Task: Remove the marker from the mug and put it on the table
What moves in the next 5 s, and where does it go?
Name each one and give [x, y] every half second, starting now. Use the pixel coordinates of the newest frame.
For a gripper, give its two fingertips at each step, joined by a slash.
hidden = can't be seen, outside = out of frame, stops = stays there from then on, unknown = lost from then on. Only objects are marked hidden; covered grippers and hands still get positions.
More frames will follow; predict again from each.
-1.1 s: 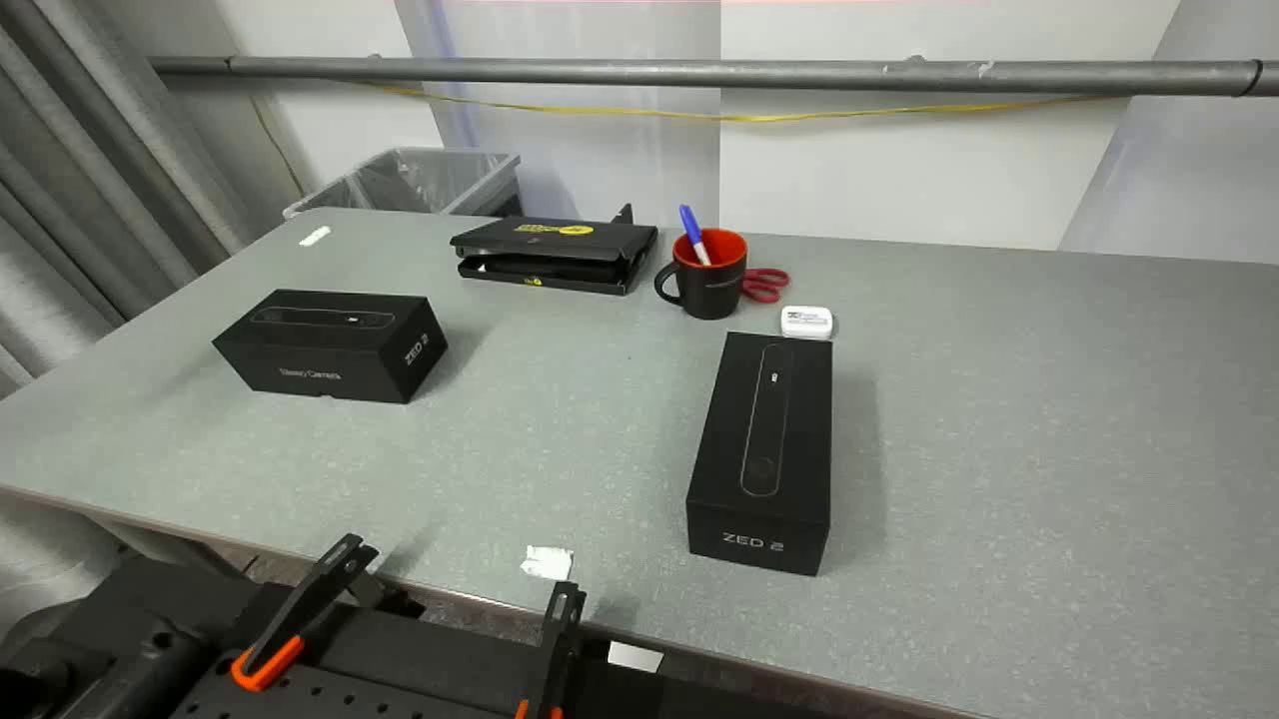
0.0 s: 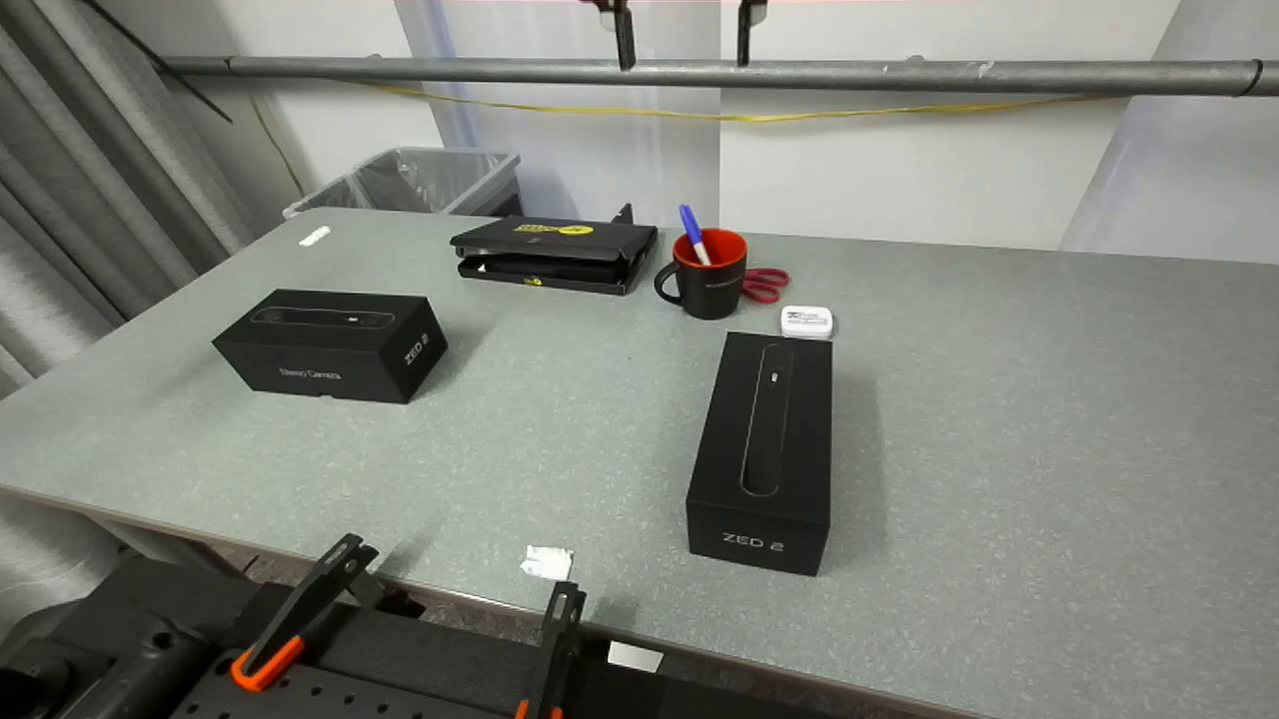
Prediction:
white marker with blue cap: [701, 252] [701, 252] [701, 252] [701, 252] [701, 252] [701, 252] [701, 252] [701, 252] [701, 252] [700, 252] [697, 223]
gripper: [745, 63]/[638, 69] [742, 99]/[647, 103] [741, 124]/[650, 130] [727, 178]/[650, 189] [716, 177]/[643, 187] [714, 189]/[642, 200] [716, 201]/[645, 215] [718, 210]/[649, 225] [714, 219]/[664, 229] [698, 223]/[688, 225] [701, 189]/[691, 192]

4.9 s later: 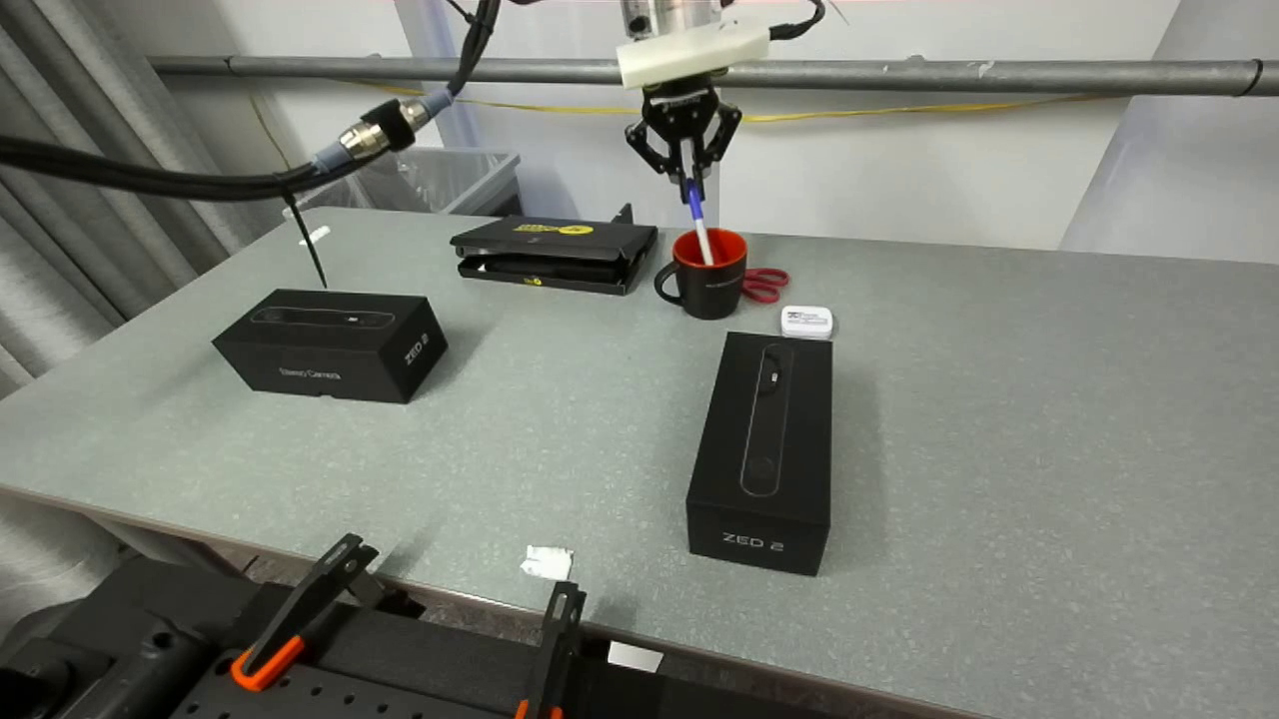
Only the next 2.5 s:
white marker with blue cap: [703, 234] [655, 157] [594, 253] [586, 341] [588, 359] [589, 362]
gripper: [701, 202]/[691, 204] [660, 111]/[648, 113] [583, 209]/[572, 212] [577, 323]/[566, 328] [583, 302]/[539, 323] [590, 281]/[527, 311]

